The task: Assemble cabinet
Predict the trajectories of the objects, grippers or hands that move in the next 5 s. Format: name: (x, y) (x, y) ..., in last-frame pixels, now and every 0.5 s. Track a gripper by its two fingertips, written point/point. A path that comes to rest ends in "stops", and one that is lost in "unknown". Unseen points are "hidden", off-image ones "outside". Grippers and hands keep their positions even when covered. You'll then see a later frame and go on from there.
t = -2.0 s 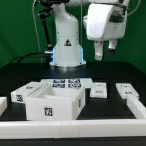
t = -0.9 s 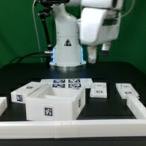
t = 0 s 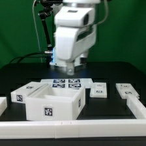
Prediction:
white open cabinet body: (56, 103) (56, 103) (56, 103) (56, 103) (57, 102) (57, 102) (57, 102) (57, 102) (62, 103) (71, 105) (85, 107)
gripper: (72, 73)/(82, 64) (66, 86)/(75, 75) (70, 93)/(79, 81) (71, 98)/(80, 86) (73, 95)/(77, 89) (75, 92)/(76, 92) (75, 92)/(76, 92) (75, 92)/(75, 92) (75, 93)/(74, 92) (81, 94)/(81, 93) (92, 96)/(92, 95)

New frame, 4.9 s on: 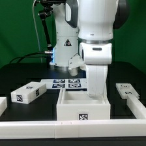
white open cabinet body: (83, 107) (89, 107) (106, 107) (110, 107) (113, 107) stops
gripper: (92, 96)/(92, 95) (96, 96)/(96, 95) (111, 97)/(111, 96) (116, 97)/(116, 96) (117, 98)/(113, 90) (115, 83)/(111, 74) (114, 82)/(111, 73) (128, 80)/(123, 72) (129, 81)/(124, 72) (132, 83)/(127, 75) (130, 89)/(125, 80)

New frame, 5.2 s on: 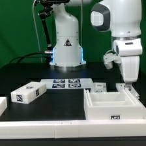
white cabinet door with handle: (127, 91) (127, 91) (127, 91) (123, 85) (118, 80) (116, 77) (113, 78) (112, 78) (111, 79) (113, 80) (112, 81)
gripper: (128, 90)/(124, 81) (127, 90)/(124, 83) (126, 87)/(126, 87) (126, 86)/(126, 86) (118, 73)/(117, 72) (115, 73)/(115, 72) (111, 73)/(111, 72) (110, 74)/(110, 73) (110, 74)/(110, 74) (112, 76)/(111, 76) (110, 77)/(110, 76)

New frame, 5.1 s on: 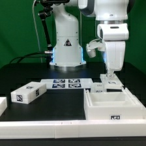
white cabinet door with handle: (111, 81) (112, 83) (112, 84) (113, 84) (114, 87) (115, 88) (116, 91) (120, 95) (121, 98) stops
gripper: (110, 77)/(110, 76) (111, 79)/(111, 78) (111, 80)/(111, 79) (112, 80)/(111, 79) (112, 82)/(112, 81) (112, 83)/(112, 82) (116, 85)/(115, 84) (119, 90)/(118, 89) (120, 93)/(120, 92) (122, 94)/(120, 90) (122, 82)/(120, 74)

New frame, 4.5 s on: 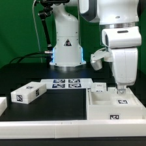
white cabinet door with handle: (99, 90) (99, 90) (99, 90) (99, 90) (99, 90) (99, 90) (99, 90) (99, 90) (98, 89) (97, 85) (95, 80)
gripper: (122, 94)/(120, 90) (122, 82)/(120, 74) (117, 76)/(117, 69) (110, 79)/(110, 73) (102, 82)/(103, 75) (100, 86)/(102, 79) (100, 91)/(102, 83) (101, 89)/(102, 85) (100, 88)/(100, 87) (100, 86)/(100, 86) (97, 76)/(97, 75)

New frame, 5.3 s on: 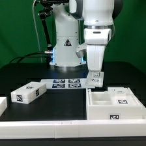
white cabinet door with handle: (95, 79) (95, 79) (95, 79) (94, 81) (96, 82) (96, 83) (96, 83) (96, 83) (97, 83) (97, 85) (98, 86)
gripper: (97, 76)/(97, 76) (96, 76)/(96, 75) (96, 76)/(96, 75) (95, 78)/(95, 77) (97, 79)/(97, 78) (98, 80)/(98, 79) (97, 81)/(97, 80) (97, 80)/(97, 80) (97, 81)/(97, 80) stops

